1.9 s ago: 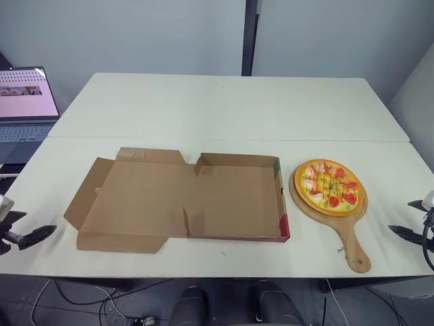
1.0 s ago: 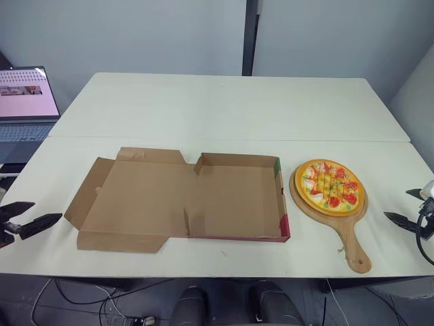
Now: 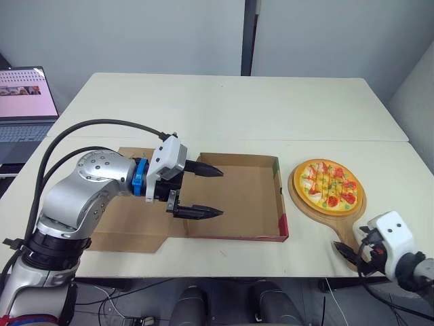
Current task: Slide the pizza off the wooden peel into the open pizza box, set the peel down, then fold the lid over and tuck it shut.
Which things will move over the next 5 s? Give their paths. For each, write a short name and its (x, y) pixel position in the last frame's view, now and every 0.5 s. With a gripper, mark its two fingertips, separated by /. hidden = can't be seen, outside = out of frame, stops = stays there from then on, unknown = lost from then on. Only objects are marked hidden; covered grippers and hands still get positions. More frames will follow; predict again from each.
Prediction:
toy pizza: (330, 187) (327, 165) (325, 142) (290, 140) (254, 166) (237, 189) (234, 195) stops
wooden pizza peel: (332, 203) (331, 181) (329, 159) (297, 154) (269, 165) (271, 158) (292, 165) (317, 176) (342, 187) (346, 190) (346, 190)
left gripper: (224, 175)/(224, 213) (212, 170)/(214, 206) (199, 165)/(204, 200) (177, 158)/(184, 190) (165, 160)/(173, 193) (165, 161)/(172, 194) (184, 158)/(190, 192) (207, 155)/(211, 189) (229, 151)/(233, 187) (214, 154)/(221, 187) (148, 202)/(146, 213)
right gripper: (333, 242)/(359, 228) (336, 217)/(355, 206) (339, 193)/(352, 185) (322, 182)/(331, 171) (302, 186)/(308, 172) (306, 175)/(311, 161) (320, 186)/(325, 175) (336, 204)/(342, 197) (351, 221)/(358, 218) (354, 209)/(382, 190) (277, 195)/(282, 158)

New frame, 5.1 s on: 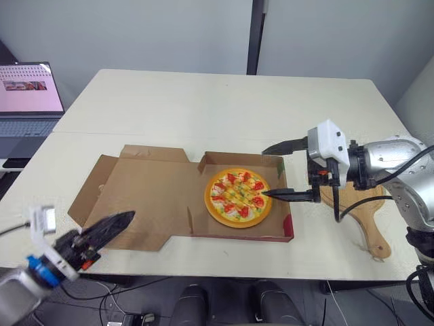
toy pizza: (235, 198) (235, 198) (235, 198) (235, 198) (234, 198) (230, 198) (230, 196) (225, 195) (209, 202) (195, 197) (195, 197)
cardboard pizza box: (180, 200) (180, 200) (180, 200) (179, 199) (174, 195) (165, 186) (167, 175) (171, 161) (190, 164) (192, 171) (190, 168)
left gripper: (135, 211)/(131, 219) (106, 228)/(106, 250) (100, 224)/(104, 249) (93, 222)/(94, 232) (89, 221)/(89, 226) (78, 200)/(79, 205) (88, 175)/(89, 179) (100, 140)/(99, 144) (124, 126)/(122, 130) (137, 118)/(135, 121) (126, 120)/(124, 123)
right gripper: (261, 193)/(262, 152) (249, 207)/(243, 165) (250, 207)/(243, 165) (250, 208)/(242, 166) (252, 199)/(246, 163) (262, 156)/(263, 147) (267, 153)/(268, 150) (266, 164)/(267, 161) (265, 192)/(266, 189) (254, 204)/(258, 200) (242, 153)/(255, 140)

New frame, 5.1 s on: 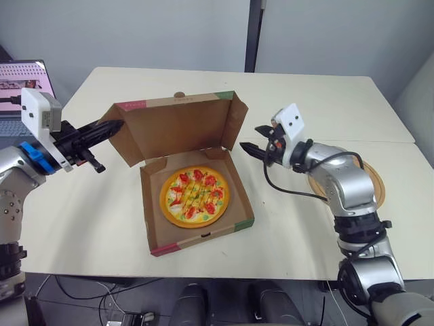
toy pizza: (195, 197) (195, 197) (203, 195) (217, 191) (231, 187) (232, 187) (231, 187) (231, 187) (230, 187) (227, 187) (224, 188)
cardboard pizza box: (190, 167) (189, 166) (199, 163) (216, 158) (233, 153) (232, 153) (229, 154) (229, 153) (230, 153) (228, 154) (225, 160)
left gripper: (124, 121)/(122, 124) (123, 122)/(121, 125) (138, 117)/(136, 119) (164, 107)/(161, 110) (189, 98)/(187, 100) (195, 105)/(184, 102) (191, 113)/(174, 105) (183, 111)/(169, 106) (184, 103)/(180, 102) (182, 100)/(179, 99) (175, 109)/(172, 108)
right gripper: (239, 143)/(254, 128) (233, 123)/(239, 118) (243, 115)/(246, 113) (263, 114)/(266, 111) (284, 112)/(287, 110) (284, 114)/(287, 112) (280, 115)/(283, 113) (278, 114)/(280, 112) (277, 114)/(279, 112) (274, 116)/(276, 114) (269, 124)/(272, 122)

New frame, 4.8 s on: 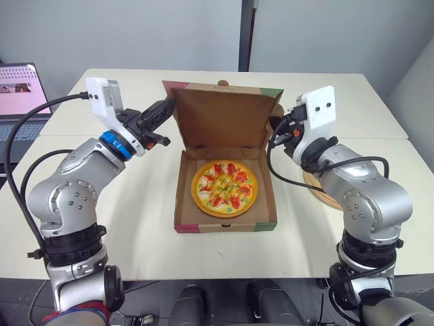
toy pizza: (224, 188) (224, 188) (223, 188) (218, 189) (214, 189) (218, 190) stops
cardboard pizza box: (225, 156) (224, 168) (221, 184) (212, 190) (208, 190) (217, 168) (219, 161) stops
left gripper: (175, 101)/(172, 100) (175, 123)/(172, 121) (174, 159)/(170, 156) (174, 185)/(170, 183) (169, 189)/(165, 186) (171, 187)/(168, 186) (164, 174)/(160, 172) (169, 134)/(158, 127) (172, 112)/(167, 110) stops
right gripper: (269, 119)/(272, 117) (269, 131)/(272, 129) (267, 158)/(271, 154) (259, 180)/(267, 175) (255, 187)/(262, 179) (248, 201)/(269, 188) (264, 193)/(287, 175) (264, 173)/(288, 158) (264, 158)/(291, 144) (263, 143)/(290, 131) (267, 133)/(283, 127)

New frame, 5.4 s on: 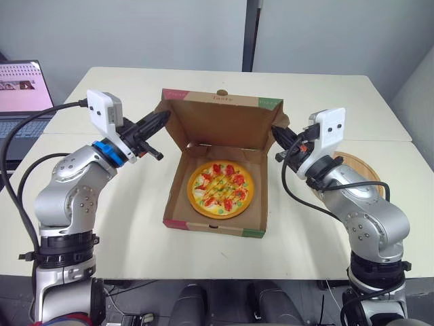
cardboard pizza box: (220, 160) (214, 181) (213, 191) (215, 191) (218, 191) (221, 190) (219, 183) (223, 177) (224, 171) (225, 168) (226, 163)
left gripper: (170, 112)/(167, 111) (164, 146)/(161, 143) (164, 170)/(161, 167) (166, 174)/(163, 172) (169, 172)/(166, 170) (172, 170)/(168, 168) (176, 137)/(173, 135) (188, 127)/(184, 125) (183, 120)/(180, 118) (185, 118)/(181, 116) (185, 114)/(182, 111)
right gripper: (271, 126)/(275, 126) (263, 157)/(267, 155) (262, 178)/(266, 175) (264, 176)/(268, 173) (266, 164)/(269, 161) (268, 152)/(271, 149) (266, 145)/(269, 143) (269, 132)/(273, 129) (283, 167)/(301, 155) (279, 155)/(298, 147) (279, 135)/(285, 132)

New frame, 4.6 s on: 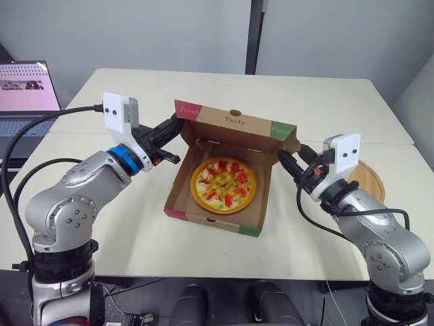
toy pizza: (223, 185) (222, 186) (222, 186) (219, 186) (217, 187) (214, 188) (215, 189) (218, 189) (220, 190) hidden hidden
cardboard pizza box: (226, 168) (226, 162) (223, 163) (219, 175) (214, 186) (212, 190) (213, 191) stops
left gripper: (185, 118)/(182, 116) (184, 113)/(182, 110) (183, 117)/(181, 113) (177, 142)/(175, 138) (171, 166)/(169, 163) (166, 176)/(164, 173) (166, 178)/(164, 175) (168, 180)/(166, 177) (158, 180)/(153, 176) (144, 175)/(132, 168) (177, 177)/(170, 171)
right gripper: (277, 150)/(296, 143) (279, 132)/(283, 130) (277, 130)/(280, 128) (272, 149)/(276, 146) (268, 167)/(271, 164) (263, 189)/(269, 175) (261, 210)/(274, 196) (263, 190)/(273, 184) (261, 170)/(264, 168) (255, 188)/(258, 184) (264, 199)/(266, 195)

